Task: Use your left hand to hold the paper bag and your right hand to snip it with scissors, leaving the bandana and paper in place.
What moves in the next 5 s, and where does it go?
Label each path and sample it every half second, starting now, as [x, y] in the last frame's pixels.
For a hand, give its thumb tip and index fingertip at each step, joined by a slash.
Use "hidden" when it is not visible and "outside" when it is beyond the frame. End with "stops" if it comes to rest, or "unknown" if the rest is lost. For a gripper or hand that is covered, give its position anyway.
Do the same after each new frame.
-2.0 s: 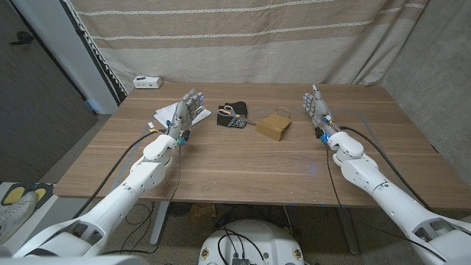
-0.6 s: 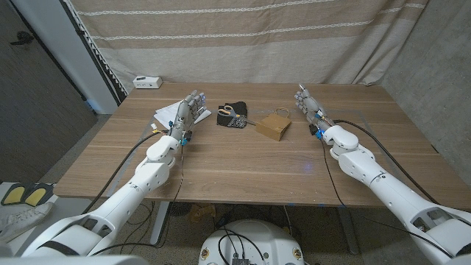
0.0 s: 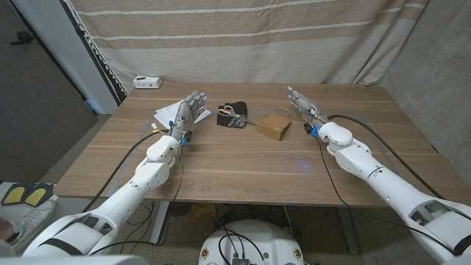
left robot hand: [197, 91]/[204, 93] [197, 91]/[205, 93] [198, 91]/[205, 93] [198, 92]/[205, 95] [196, 94]/[203, 96] [195, 96]/[201, 97] [194, 97]/[200, 99] [192, 99]/[199, 101] stops
right robot hand: [288, 87]/[290, 94] [282, 88]/[288, 91] [273, 89]/[282, 87] [266, 93]/[277, 87] [261, 95]/[272, 87] [255, 98]/[266, 87] [250, 99]/[261, 87] [246, 100]/[257, 87] [241, 102]/[252, 87] [240, 103]/[252, 88] [239, 104]/[250, 91]

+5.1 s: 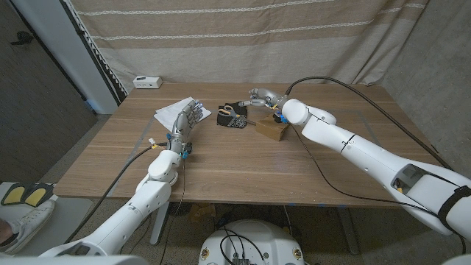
right robot hand: [239, 105]/[249, 91] [236, 106]/[247, 94] [234, 108]/[244, 96] [233, 109]/[242, 97] [233, 110]/[241, 98] [233, 111]/[240, 100] [232, 112]/[239, 102] [231, 113]/[239, 104] stops

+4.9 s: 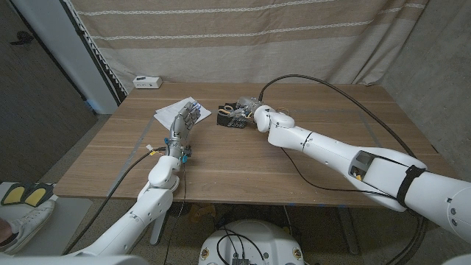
robot's right hand: [231, 111] [232, 112] [233, 114] [232, 113] [231, 114] [233, 115] [235, 120] [238, 123] stops

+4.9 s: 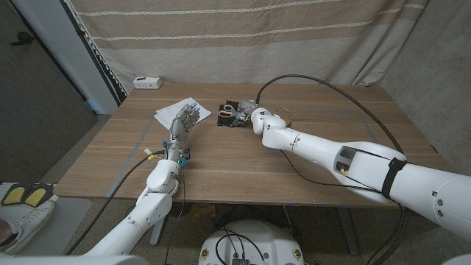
scissors with tan handles: [236, 114] [236, 115] [237, 115] [237, 115] [235, 107] [233, 104] [235, 101] [238, 98] [241, 96] [244, 94] [246, 94]
right robot hand: [237, 118]/[238, 110] [236, 119]/[238, 111] [236, 118]/[239, 111] [236, 118]/[239, 111] [232, 111]/[236, 105] [230, 107]/[235, 101] [232, 105]/[237, 98] [235, 103]/[240, 96] [238, 101]/[243, 94] [241, 99]/[246, 92] [243, 99]/[248, 92]

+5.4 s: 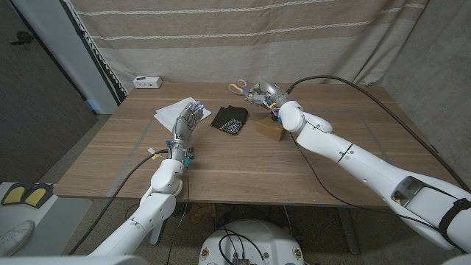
scissors with tan handles: [247, 93] [250, 94] [255, 96] [260, 97] [262, 99] [264, 101] [266, 102] [267, 104] stops
left robot hand: [191, 103]/[199, 102] [193, 102]/[200, 101] [196, 101]/[203, 100] [197, 101]/[205, 100] [199, 98]/[206, 98] [202, 96]/[208, 95] [205, 93]/[211, 91] [206, 93]/[213, 91] [208, 93]/[215, 91] [210, 96]/[218, 91] [214, 99]/[222, 90]
right robot hand: [244, 99]/[250, 91] [248, 99]/[253, 92] [253, 101]/[258, 93] [258, 102]/[263, 94] [261, 104]/[265, 95] [263, 105]/[266, 97] [265, 107]/[268, 99] [266, 108]/[268, 100] stops

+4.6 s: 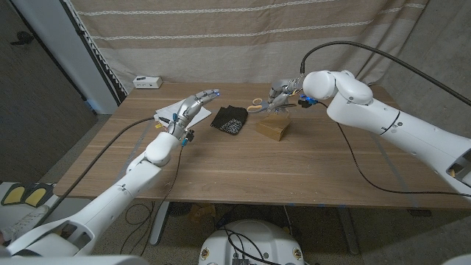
left robot hand: [210, 96]/[219, 91] [216, 99]/[223, 90] [224, 99]/[227, 89] [228, 100]/[232, 91] [232, 101]/[238, 92] [235, 103]/[242, 94] [237, 104]/[245, 96] [239, 105]/[247, 98] [243, 107]/[248, 98] stops

